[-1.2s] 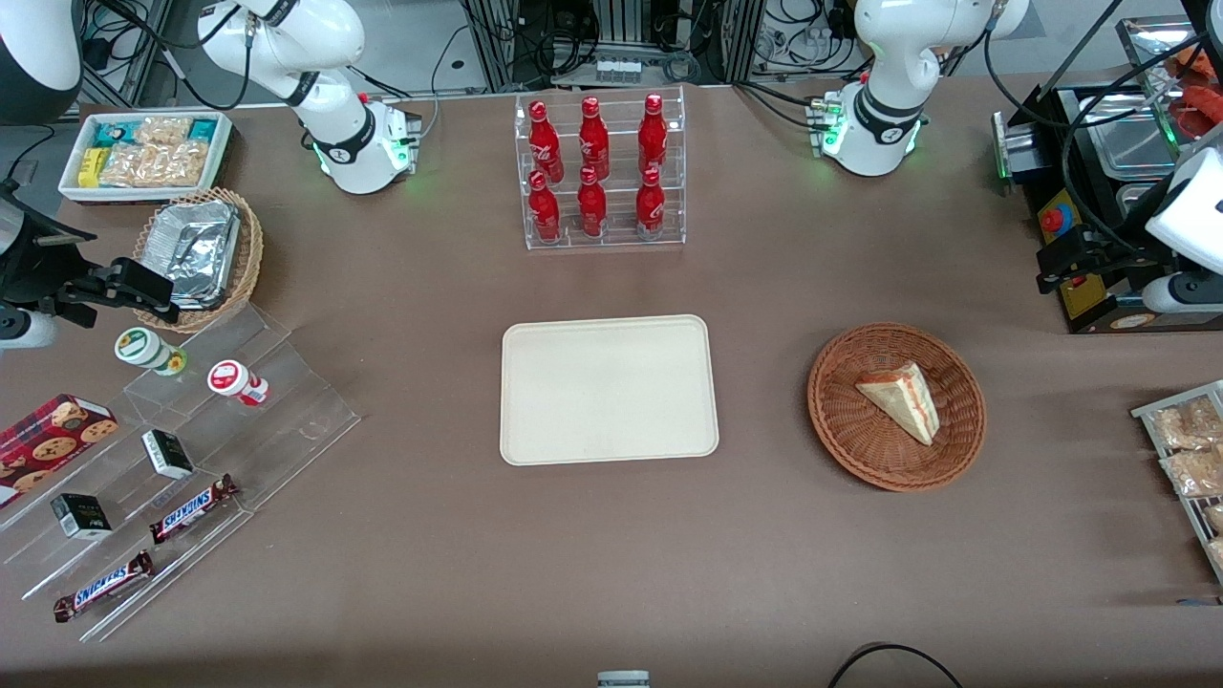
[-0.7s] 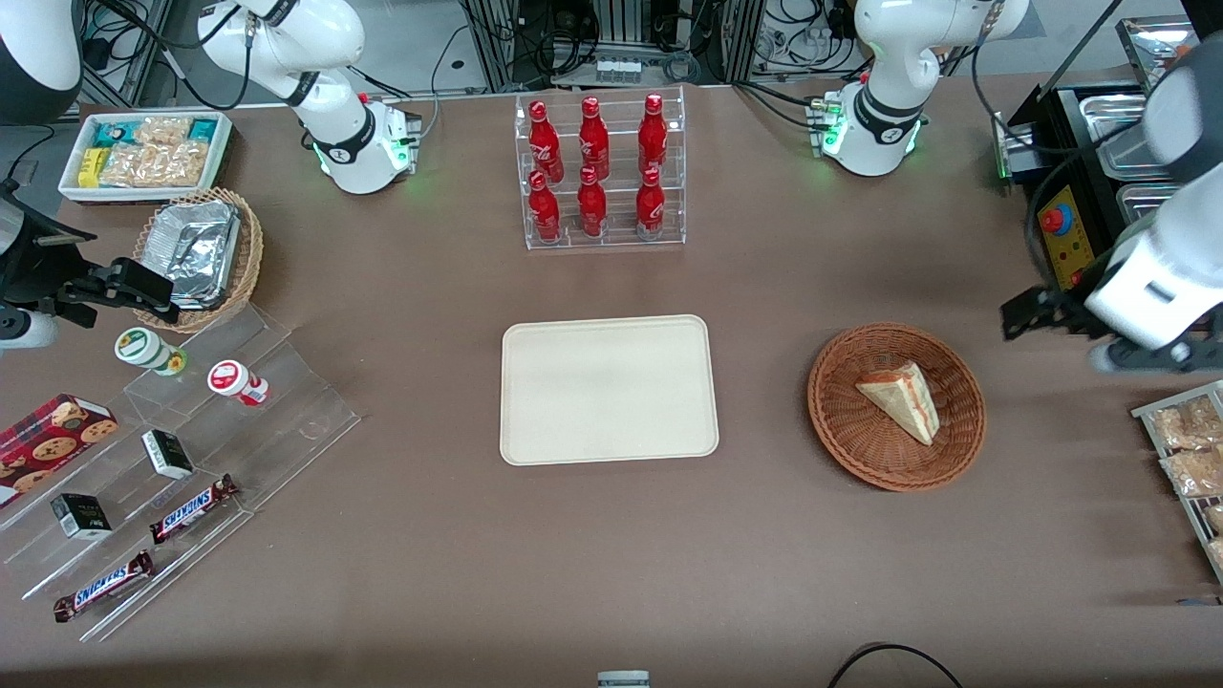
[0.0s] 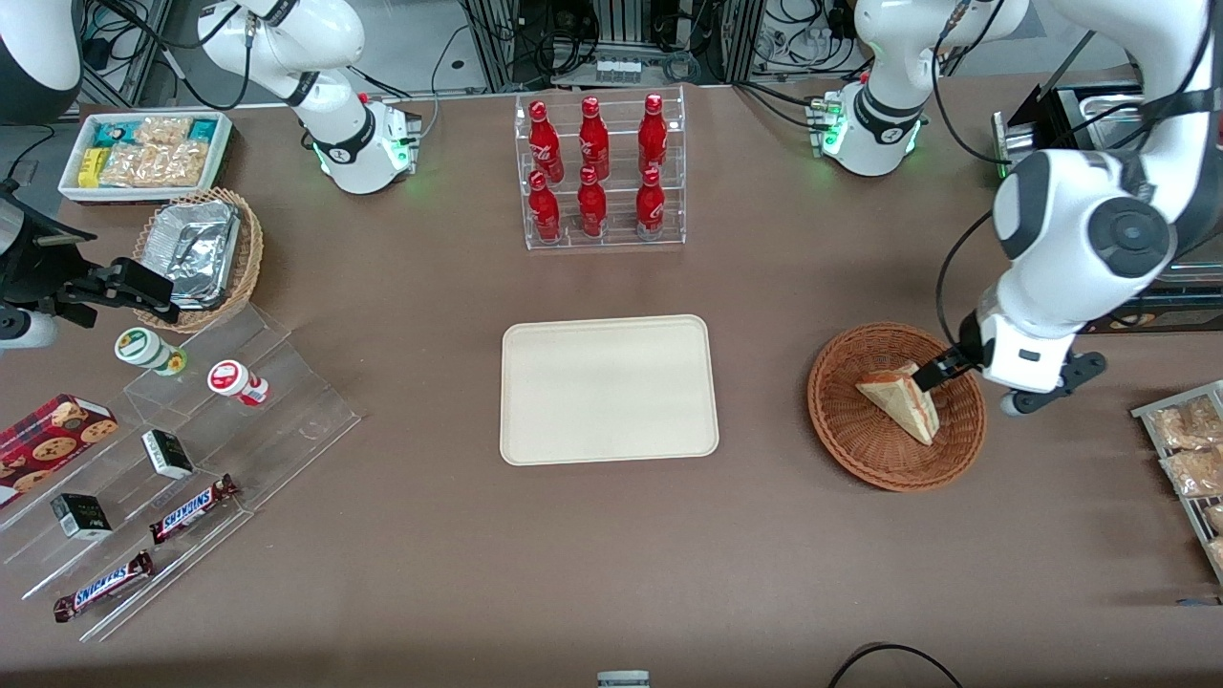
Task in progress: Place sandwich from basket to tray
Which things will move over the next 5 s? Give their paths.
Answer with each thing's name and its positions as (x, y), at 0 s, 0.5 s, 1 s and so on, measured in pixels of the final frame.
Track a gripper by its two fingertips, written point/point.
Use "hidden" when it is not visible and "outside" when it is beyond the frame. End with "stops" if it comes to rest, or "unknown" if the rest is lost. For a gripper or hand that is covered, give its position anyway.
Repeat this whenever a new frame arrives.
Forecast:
triangular sandwich: (902, 399) (902, 399) (902, 399) (905, 406) (900, 403) (790, 396) (682, 390) (635, 386) (602, 382) stops
gripper: (921, 385)/(970, 357) (905, 387)/(945, 356) (888, 403)/(920, 372) (894, 400)/(908, 385) (906, 388)/(915, 382) (789, 368)/(800, 364) (648, 357)/(658, 356) (599, 359)/(609, 359) (589, 363)/(615, 364) (570, 362)/(623, 362) (657, 386)/(717, 370)

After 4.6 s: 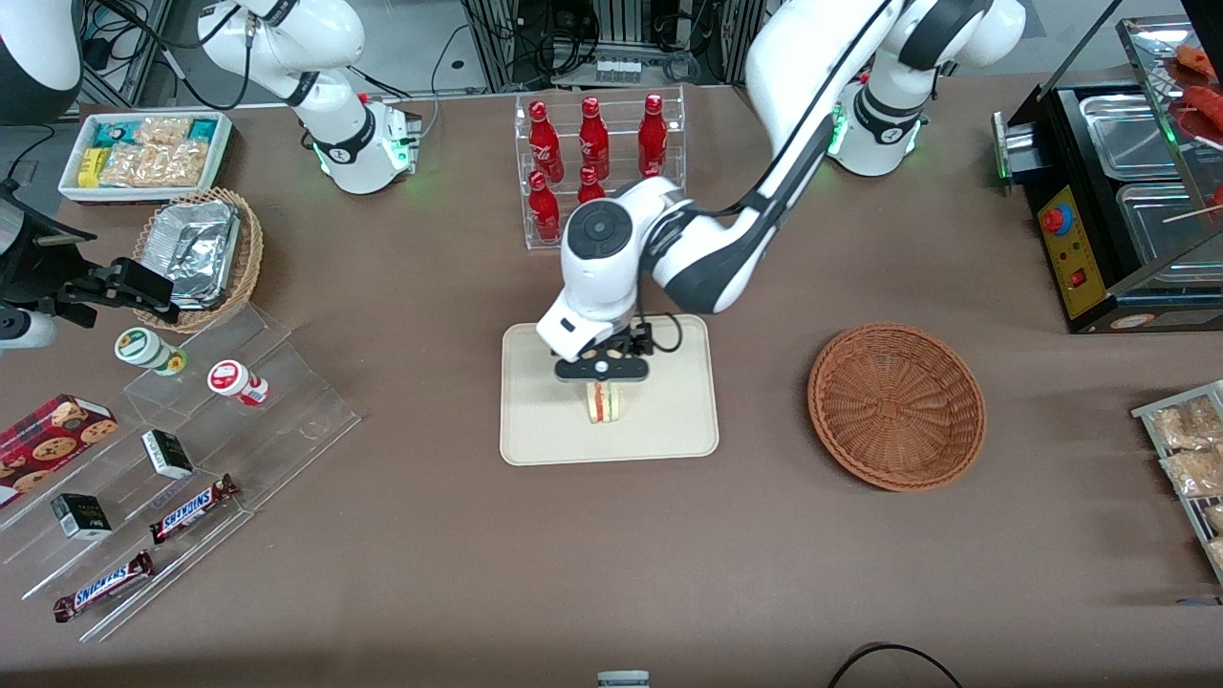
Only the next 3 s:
gripper: (575, 362)/(629, 361) (681, 388)/(742, 370) (838, 374)/(907, 353) (973, 331)/(1051, 323) (1032, 295)/(1115, 293) (1042, 281)/(1126, 281) (1062, 265)/(1146, 266)

